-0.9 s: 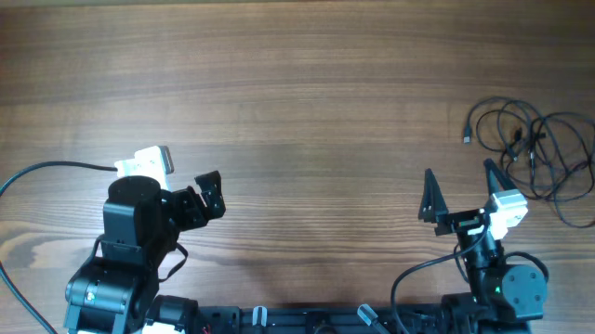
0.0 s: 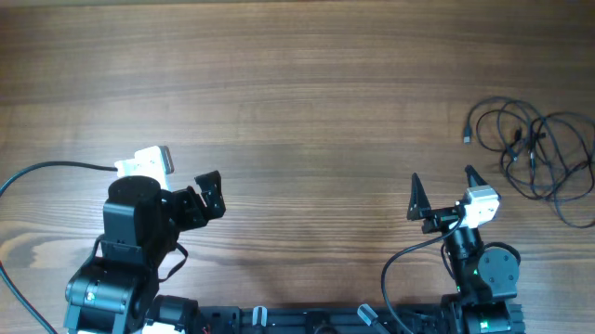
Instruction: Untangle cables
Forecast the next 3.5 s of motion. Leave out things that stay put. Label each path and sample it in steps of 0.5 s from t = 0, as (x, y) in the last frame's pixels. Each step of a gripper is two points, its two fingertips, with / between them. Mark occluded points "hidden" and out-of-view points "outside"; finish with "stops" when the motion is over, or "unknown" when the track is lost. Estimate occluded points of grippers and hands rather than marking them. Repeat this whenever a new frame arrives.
robot's left gripper: (168, 185)/(217, 174) (168, 185)/(217, 174) (168, 186)/(217, 175) (156, 185)/(200, 173) (151, 166)/(196, 166) (168, 178)/(211, 176) stops

